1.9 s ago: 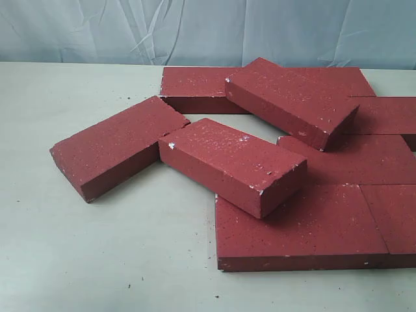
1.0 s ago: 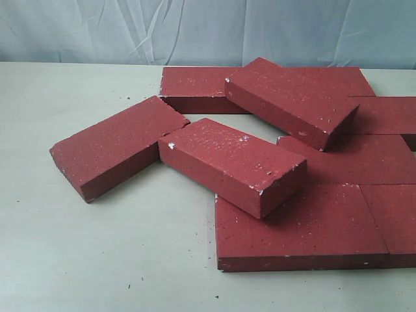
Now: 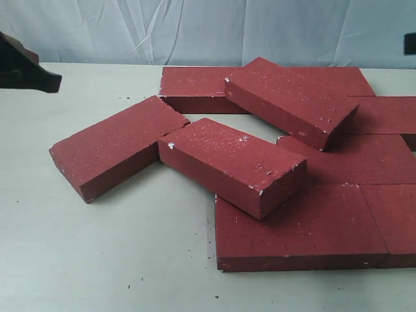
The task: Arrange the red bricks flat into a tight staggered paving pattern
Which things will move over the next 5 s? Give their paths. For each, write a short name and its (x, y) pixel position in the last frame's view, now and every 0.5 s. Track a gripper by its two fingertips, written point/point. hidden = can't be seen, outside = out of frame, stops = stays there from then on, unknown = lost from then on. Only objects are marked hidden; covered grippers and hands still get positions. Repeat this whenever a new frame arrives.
red brick: (120, 147) (120, 147) (120, 147) (120, 147) (120, 147) (119, 147) (115, 148) (108, 151) (99, 155) (85, 155) (77, 155)
red brick: (231, 165) (231, 165) (233, 165) (235, 165) (235, 165) (228, 164) (222, 162) (217, 160) (209, 152) (192, 148) (182, 148)
robot's left gripper: (36, 64)/(36, 64) (102, 125)/(103, 125) (138, 133)/(138, 133) (168, 133)/(168, 134) (175, 128)/(175, 128) (160, 146)/(160, 146) (131, 147)/(131, 147) (150, 150)/(150, 150) (152, 148)/(152, 148) (151, 146)/(151, 146) (116, 129)/(116, 129)
robot's right gripper: outside (336, 133)/(336, 133) (321, 168)/(321, 168) (305, 195)/(305, 195) (303, 185)/(303, 185) (292, 153)/(292, 153) (303, 172)/(303, 172) (291, 173)/(291, 173) (281, 149)/(281, 149) (257, 126)/(257, 126) (223, 145)/(223, 145)

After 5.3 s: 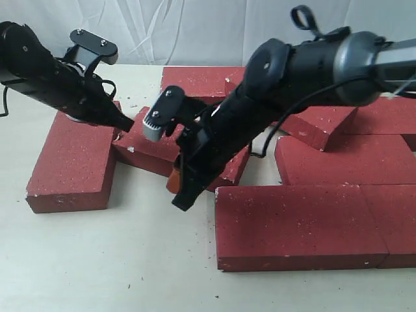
red brick: (182, 148) (184, 146) (192, 138) (193, 132) (195, 127) (202, 127) (216, 126) (216, 125) (219, 123) (227, 123) (236, 123)
robot's left gripper: (117, 119)/(117, 119) (121, 117)/(121, 117) (122, 117)/(122, 117) (130, 127)/(130, 127) (135, 123)/(135, 123) (145, 128)/(145, 128) (136, 129)/(136, 129) (143, 134)/(143, 134) (148, 130)/(149, 130) (156, 131)/(156, 131) (175, 131)/(175, 131)
robot's right gripper: (170, 188)/(170, 188) (188, 189)/(188, 189) (211, 170)/(211, 170) (212, 160)/(212, 160) (209, 148)/(209, 148) (216, 160)/(216, 160) (210, 169)/(210, 169) (199, 155)/(199, 155) (199, 161)/(199, 161) (251, 137)/(251, 137) (291, 105)/(291, 105)

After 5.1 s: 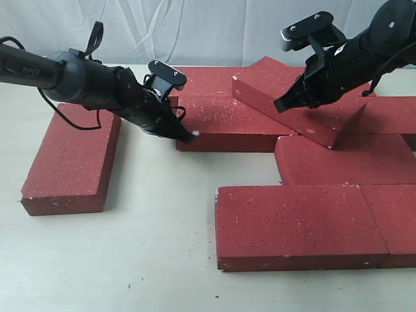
red brick: (237, 123) (252, 125) (265, 125) (272, 125) stops
red brick: (298, 101) (299, 101) (302, 101) (307, 100) (307, 100) (307, 100) (307, 100) (307, 100) (298, 101) (284, 102) (273, 102)
robot's left gripper: (177, 130)/(177, 130) (188, 136)/(188, 136) (207, 136)/(207, 136) (215, 136)/(215, 136) (207, 129)/(207, 129) (192, 78)/(192, 78) (206, 64)/(206, 64) (226, 72)/(226, 72) (207, 50)/(207, 50) (195, 82)/(195, 82) (219, 109)/(219, 109)
robot's right gripper: (292, 103)/(292, 103) (292, 98)/(292, 98) (292, 98)/(292, 98) (292, 98)/(292, 98) (292, 97)/(292, 97) (298, 83)/(298, 83) (379, 88)/(379, 88) (391, 86)/(391, 86) (368, 109)/(368, 109) (317, 114)/(317, 114) (311, 98)/(311, 98)

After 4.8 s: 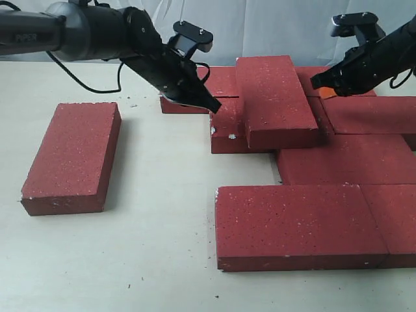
red brick: (73, 156) (73, 156) (73, 156) (73, 156) (63, 160) (46, 168) (40, 171) stops
red brick: (276, 101) (268, 102) (267, 94) (235, 96) (200, 115) (177, 136) (166, 163) (166, 163) (165, 160) (161, 155) (156, 152)
robot's left gripper: (206, 105)/(206, 105) (233, 108)/(234, 109) (238, 105)/(238, 105) (211, 105)/(211, 105) (157, 164)/(157, 164) (143, 177)/(143, 177) (122, 161)/(122, 161) (93, 102)/(93, 102) (114, 109)/(114, 109) (115, 119)/(115, 119) (102, 129)/(102, 129)
robot's right gripper: (321, 94)/(321, 94) (299, 98)/(299, 98) (297, 97)/(297, 97) (263, 76)/(263, 76) (190, 102)/(190, 102) (172, 114)/(172, 114) (213, 131)/(213, 131) (194, 184)/(194, 184) (188, 221)/(188, 221) (191, 210)/(191, 210) (205, 201)/(205, 201)

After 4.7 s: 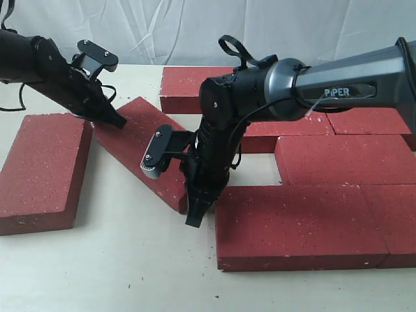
red brick: (40, 171) (40, 171) (38, 173) (36, 175) (36, 175) (32, 176) stops
red brick: (160, 153) (153, 152) (155, 156) (160, 158) (162, 159) (162, 159) (159, 160) (156, 161) (155, 163) (154, 165) (153, 166)
robot's left gripper: (110, 118)/(111, 118) (100, 133)/(100, 133) (96, 151)/(96, 151) (100, 155)/(100, 155) (92, 148)/(92, 148) (95, 139)/(95, 139) (98, 151)/(98, 151) (93, 146)/(93, 146) (89, 152)/(89, 152) (85, 151)/(85, 151) (90, 148)/(90, 148)
robot's right gripper: (195, 208)/(195, 208) (206, 196)/(206, 196) (223, 181)/(223, 181) (260, 163)/(260, 163) (259, 142)/(259, 142) (247, 147)/(247, 147) (232, 148)/(232, 148) (231, 149)/(231, 149) (230, 148)/(230, 148) (231, 151)/(231, 151) (200, 177)/(200, 177)

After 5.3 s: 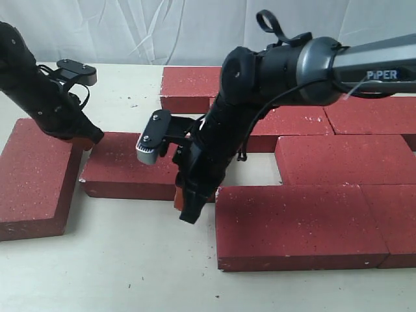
red brick: (153, 166) (152, 164) (155, 166) (157, 163) (157, 163) (156, 162) (159, 168) (159, 168) (159, 168) (167, 168) (184, 168)
robot's left gripper: (91, 146)/(91, 146) (94, 152)/(95, 153) (96, 156)/(97, 156) (100, 151)/(100, 151) (100, 150)/(100, 150) (96, 123)/(96, 123) (97, 139)/(97, 139) (91, 149)/(91, 149) (93, 154)/(94, 154) (107, 164)/(107, 164) (121, 161)/(121, 162)
robot's right gripper: (176, 208)/(176, 208) (179, 196)/(179, 196) (192, 198)/(192, 198) (186, 182)/(186, 182) (222, 149)/(222, 149) (176, 185)/(176, 185) (180, 197)/(180, 197) (243, 150)/(243, 150) (266, 134)/(266, 134) stops

